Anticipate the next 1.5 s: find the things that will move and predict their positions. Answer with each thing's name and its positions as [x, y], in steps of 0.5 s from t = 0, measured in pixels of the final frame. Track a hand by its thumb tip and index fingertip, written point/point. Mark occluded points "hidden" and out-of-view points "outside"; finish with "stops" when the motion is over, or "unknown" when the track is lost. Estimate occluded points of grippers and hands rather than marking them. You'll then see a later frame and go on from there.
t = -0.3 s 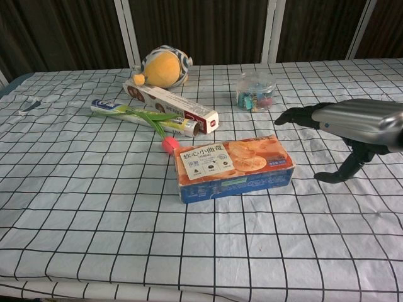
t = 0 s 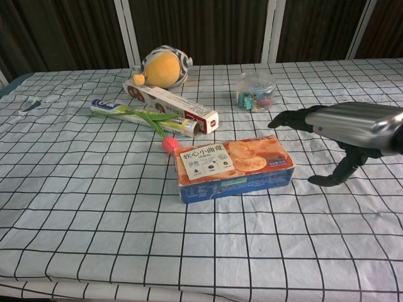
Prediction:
five-fingered robot hand: [309, 180]/[269, 126] [304, 190]/[263, 138] [298, 198]/[256, 146] [341, 183]/[295, 121]

